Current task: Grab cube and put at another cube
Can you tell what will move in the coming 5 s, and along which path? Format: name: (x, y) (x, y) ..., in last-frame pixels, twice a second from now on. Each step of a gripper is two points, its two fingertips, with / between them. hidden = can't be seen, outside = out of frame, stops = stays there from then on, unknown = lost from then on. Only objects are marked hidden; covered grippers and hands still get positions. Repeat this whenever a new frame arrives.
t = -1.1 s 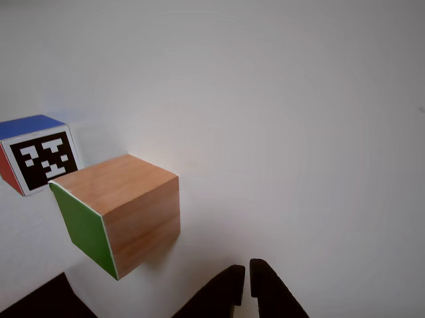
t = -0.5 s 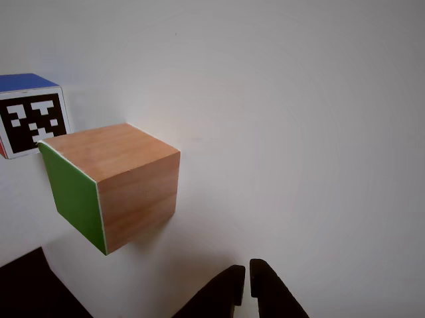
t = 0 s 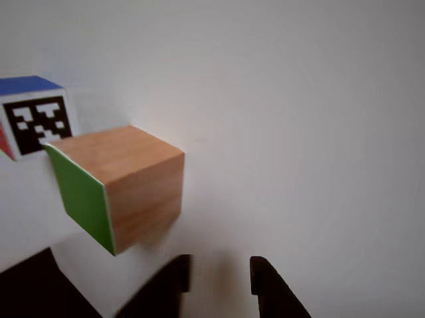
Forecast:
wooden cube with green face: (118, 185) (187, 155) (148, 186) (155, 240) (153, 276) (172, 278) (182, 278) stops
black robot gripper: (187, 255)/(256, 257) (105, 260)/(256, 256) (39, 274)/(257, 256) (29, 277)/(256, 256) (53, 272)/(256, 256) (97, 262)/(257, 256) (116, 258)/(257, 256) stops

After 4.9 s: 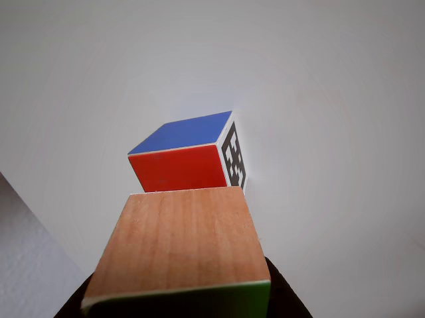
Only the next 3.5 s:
wooden cube with green face: (182, 278) (182, 278) (182, 278) (179, 252) (210, 157) (212, 90) (98, 132) (21, 158)
black robot gripper: (116, 258)/(257, 256) (116, 258)/(257, 256) (116, 258)/(257, 256) (89, 262)/(256, 255) (73, 266)/(256, 256) (83, 269)/(256, 257) (195, 267)/(255, 259) (240, 266)/(255, 260)

